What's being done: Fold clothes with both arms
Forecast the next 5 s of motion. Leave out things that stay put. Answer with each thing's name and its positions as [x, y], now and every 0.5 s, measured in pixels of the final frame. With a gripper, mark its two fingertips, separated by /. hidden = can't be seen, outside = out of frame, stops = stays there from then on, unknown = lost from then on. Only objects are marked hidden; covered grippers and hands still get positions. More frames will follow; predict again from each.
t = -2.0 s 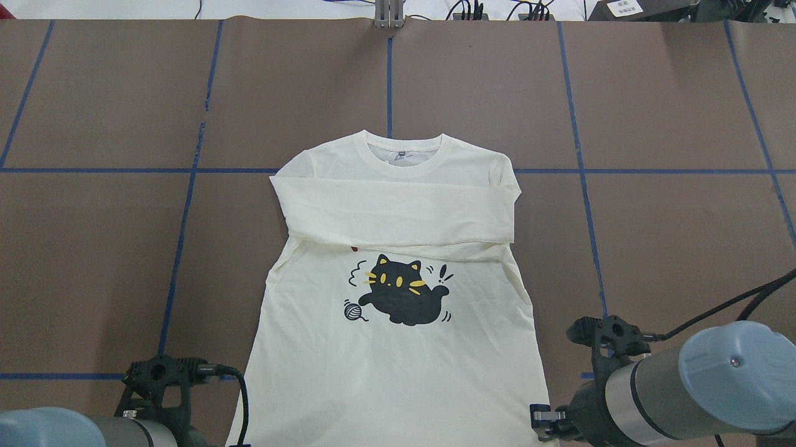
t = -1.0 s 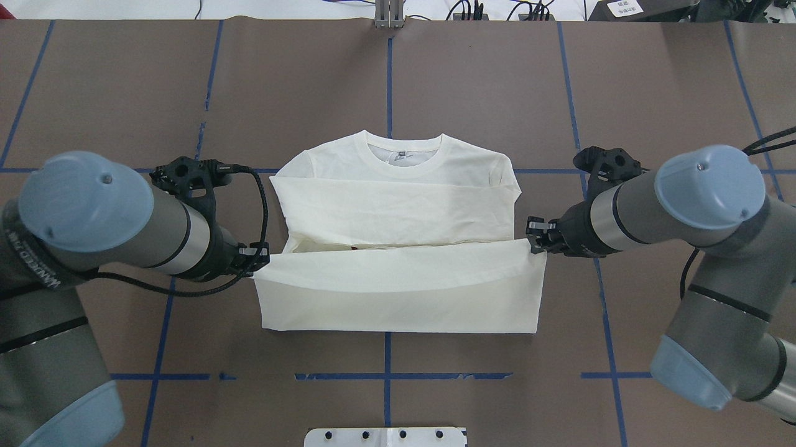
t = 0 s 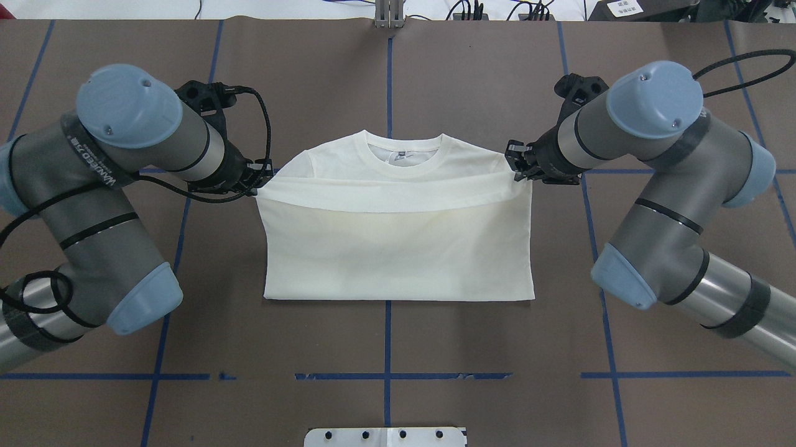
cream cat-print shirt: [397, 221] [398, 216] [398, 216] [400, 214] [404, 212] [404, 215] [403, 219] [404, 216] [406, 212] [404, 203] [402, 195]
robot's left gripper: [254, 181]/[256, 181] [255, 172]/[256, 171] [250, 181]/[251, 180] [236, 192]/[237, 191] [232, 195]/[233, 195] [223, 239]/[224, 238] [229, 277]/[231, 276] [233, 247]/[235, 246] [246, 189]/[247, 189] [252, 141]/[254, 140] [263, 119]/[264, 119]
robot's right gripper: [515, 160]/[517, 160] [508, 145]/[509, 145] [513, 154]/[514, 154] [538, 162]/[539, 163] [550, 158]/[551, 158] [573, 196]/[574, 197] [575, 219]/[576, 219] [542, 179]/[543, 179] [551, 157]/[552, 158] [540, 146]/[541, 146] [530, 138]/[531, 138]

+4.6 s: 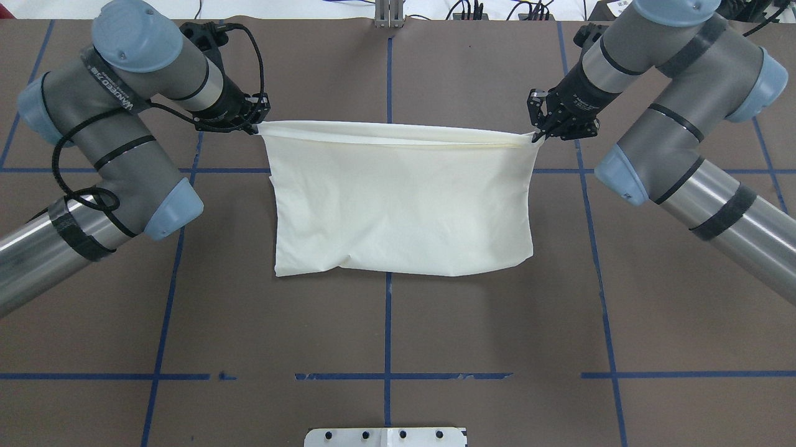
cream cat-print shirt: [400, 197] [402, 195] [401, 197] [399, 200] [399, 201] [399, 201] [399, 201] [399, 201] [403, 209] [413, 229] [452, 272]
robot's left gripper: [254, 131]/[255, 131] [265, 120]/[266, 119] [275, 131]/[276, 131] [270, 143]/[277, 141] [251, 147]/[290, 138] [247, 146]/[291, 135] [246, 146]/[291, 135] [245, 146]/[291, 135] [243, 147]/[288, 135] stops
robot's right gripper: [535, 142]/[536, 142] [530, 138]/[531, 138] [522, 141]/[527, 144] [499, 142]/[534, 156] [498, 167]/[541, 183] [510, 230]/[554, 241] [511, 242]/[537, 247] [524, 238]/[528, 239] [521, 244]/[522, 245] [540, 330]/[541, 330] [569, 380]/[573, 380]

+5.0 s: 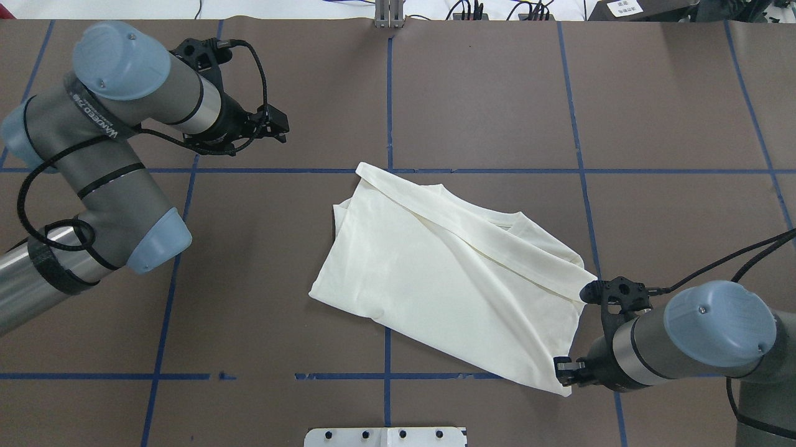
cream cat-print shirt: [455, 276] [455, 276] [455, 276] [455, 276] [453, 275] [443, 272] [433, 270] [415, 260] [392, 227] [371, 194] [367, 191]
robot's left gripper: [237, 151]/[283, 139] [270, 230]/[312, 211] [302, 287]/[336, 270] [305, 290]/[333, 277] [309, 291]/[333, 279] [318, 287]/[327, 283] [313, 276]/[314, 275] [280, 217]/[281, 217] [306, 124]/[307, 124] [300, 86]/[301, 86] [288, 78]/[308, 76]
robot's right gripper: [567, 380]/[573, 380] [527, 329]/[574, 333] [528, 280]/[578, 289] [528, 270]/[579, 280] [529, 267]/[579, 277] [529, 266]/[579, 276] [530, 265]/[580, 276] [533, 261]/[583, 272] [538, 254]/[588, 266] [538, 252]/[587, 264] [506, 239]/[554, 250]

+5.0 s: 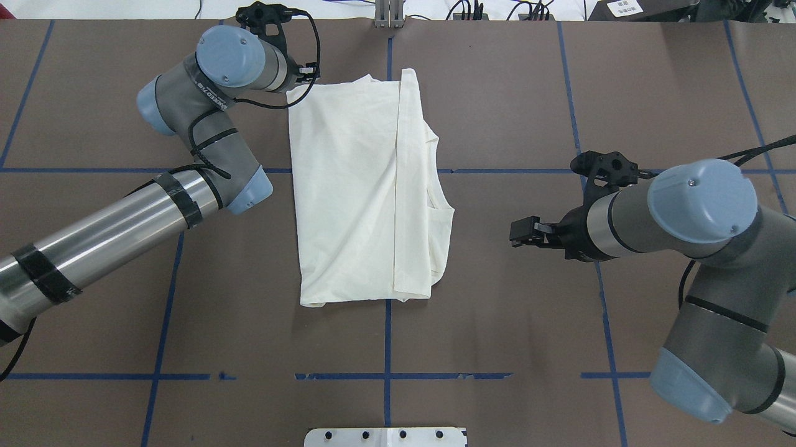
cream cat-print shirt: [367, 191] [367, 191] [367, 191] [367, 191] [367, 191] [367, 191] [367, 191] [377, 195] [395, 205] stops
robot's left gripper: [285, 78]/[308, 77] [242, 98]/[286, 96] [211, 128]/[259, 126] [205, 137]/[253, 135] [206, 141]/[253, 139] [206, 144]/[254, 142] [207, 144]/[254, 142] [209, 147]/[256, 145] [212, 149]/[259, 148] [233, 174]/[280, 168] [294, 273]/[338, 260]
robot's right gripper: [501, 239]/[549, 249] [433, 237]/[481, 243] [387, 270]/[434, 259] [375, 297]/[411, 275] [382, 294]/[403, 277] [394, 281]/[396, 280] [405, 267]/[405, 266] [484, 277]/[485, 277] [505, 292]/[518, 290] [476, 250]/[520, 247] [469, 236]/[519, 235]

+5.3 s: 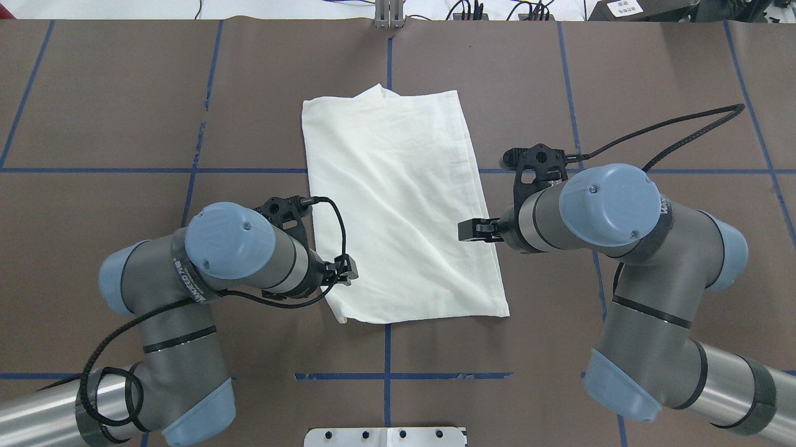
robot's left gripper: [317, 297]/[354, 287] [327, 306]/[349, 301] [330, 307]/[342, 305] [332, 311]/[344, 308] [334, 313]/[344, 311] [323, 310]/[323, 310] stops
robot's right gripper: [469, 236]/[518, 236] [469, 235]/[518, 236] [469, 235]/[518, 236] [469, 235]/[518, 235] [469, 235]/[518, 235] [468, 237]/[517, 239] [452, 260]/[498, 274] [424, 269]/[466, 291] [417, 284]/[457, 311] [417, 294]/[456, 320] [410, 287]/[449, 313]

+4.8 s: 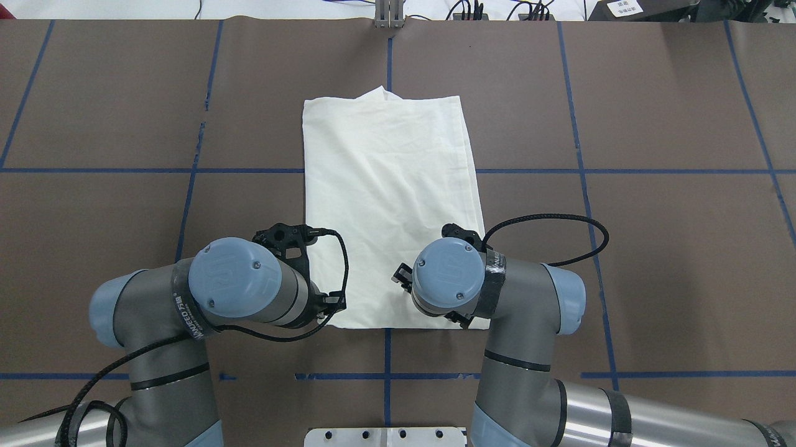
cream cat-print shirt: [393, 212] [393, 212] [393, 212] [393, 213] [393, 215] [393, 217] [393, 219] [393, 219] [393, 218] [394, 216] [401, 242]
robot's left gripper: [321, 312]/[321, 312] [323, 311]/[324, 311] [324, 311]/[325, 311] [324, 311]/[325, 311] [324, 311]/[325, 311] [326, 311]/[326, 311] [328, 310]/[329, 310] [330, 310]/[330, 310] [332, 310]/[332, 310] [334, 309]/[335, 309] [335, 328]/[335, 328]
robot's right gripper: [411, 289]/[451, 315] [412, 287]/[451, 313] [415, 287]/[454, 313] [421, 292]/[460, 319] [418, 301]/[457, 328] [415, 304]/[453, 332] [417, 306]/[449, 329] [424, 305]/[440, 317] [427, 302]/[436, 308] [432, 303]/[434, 304] [440, 339]/[441, 340]

